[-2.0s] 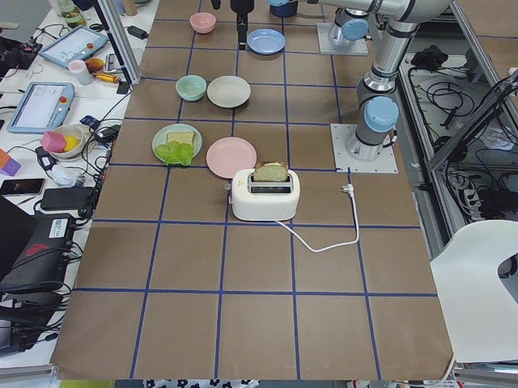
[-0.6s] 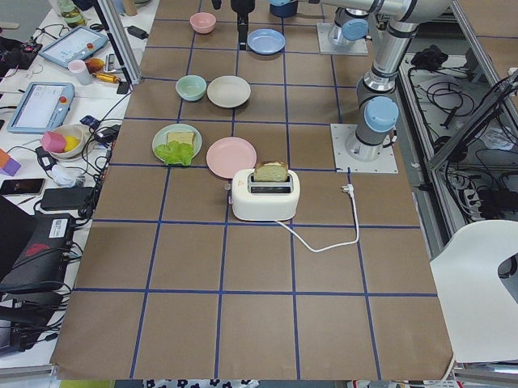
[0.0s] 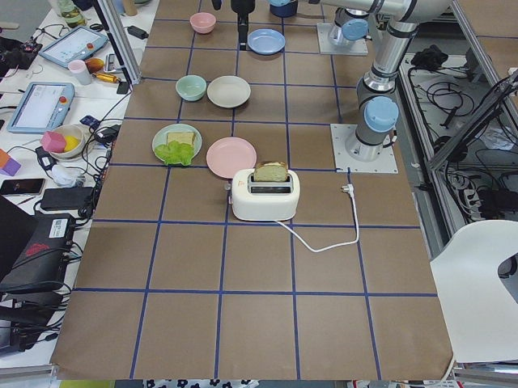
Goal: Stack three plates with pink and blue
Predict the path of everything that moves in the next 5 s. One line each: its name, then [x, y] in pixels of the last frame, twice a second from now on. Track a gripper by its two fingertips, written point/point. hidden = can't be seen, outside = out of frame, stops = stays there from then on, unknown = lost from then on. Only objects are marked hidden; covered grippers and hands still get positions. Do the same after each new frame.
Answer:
pink plate: [231, 158] [231, 158] [231, 158] [231, 158] [231, 158] [231, 158] [231, 157] [228, 157] [226, 144] [225, 129] [225, 111]
right gripper: [243, 50]/[243, 48] [242, 53]/[242, 51] [240, 58]/[240, 55] [238, 72]/[238, 69] [235, 98]/[234, 94] [231, 124]/[231, 120] [230, 141]/[229, 137] [231, 141]/[231, 138] [230, 126]/[230, 124] [229, 111]/[229, 108] [230, 94]/[230, 92]

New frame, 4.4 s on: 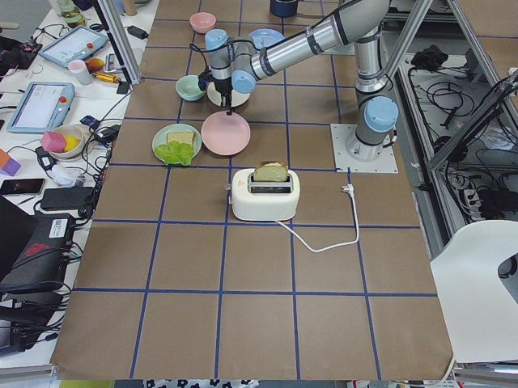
pink plate: [225, 133] [225, 115] [224, 97] [225, 87] [226, 88] stops
blue plate: [265, 41] [265, 41] [265, 41] [265, 41] [265, 41] [265, 41] [265, 41] [264, 41] [256, 44] [244, 49] [233, 55]
right gripper: [229, 115]/[229, 112] [230, 98]/[230, 96] [230, 81]/[230, 79] [230, 73]/[229, 70] [227, 74]/[227, 71] [225, 76]/[224, 72] [228, 71]/[227, 68] [239, 56]/[239, 53] [243, 51]/[243, 48] stops
left gripper: outside outside outside outside outside outside outside [265, 31]/[265, 28] [258, 33]/[259, 31] [248, 36]/[248, 34] [238, 41]/[238, 38]

